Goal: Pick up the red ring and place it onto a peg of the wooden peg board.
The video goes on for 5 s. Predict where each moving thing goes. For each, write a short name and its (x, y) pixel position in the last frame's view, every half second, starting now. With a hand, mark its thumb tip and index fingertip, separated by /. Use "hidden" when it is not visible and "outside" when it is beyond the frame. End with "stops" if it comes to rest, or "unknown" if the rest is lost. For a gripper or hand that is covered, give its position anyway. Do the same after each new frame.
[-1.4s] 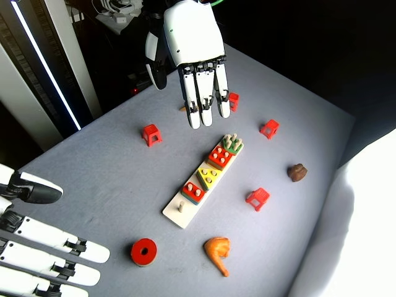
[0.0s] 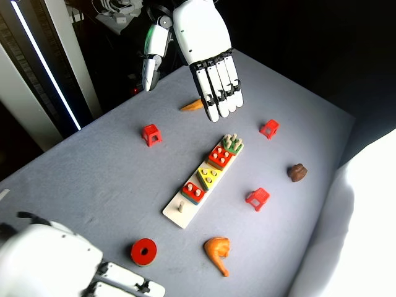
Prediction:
red ring: (144, 252) (144, 252) (144, 252) (143, 252) (141, 250) (140, 247) (151, 233) hidden hidden hidden hidden
left robot hand: (92, 251)/(163, 291) (105, 247)/(171, 283) (119, 243)/(179, 274) (128, 241)/(178, 266) (130, 241)/(163, 261) (131, 239)/(150, 254) (143, 225)/(163, 240) (173, 196)/(193, 210) (178, 190)/(197, 204) (176, 196)/(195, 208) (176, 202)/(199, 216)

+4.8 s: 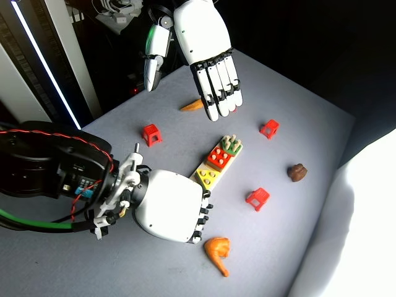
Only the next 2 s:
left robot hand: (174, 199)/(194, 211) (161, 196)/(188, 213) (123, 181)/(153, 198) (49, 161)/(68, 171) (41, 186)/(49, 209)

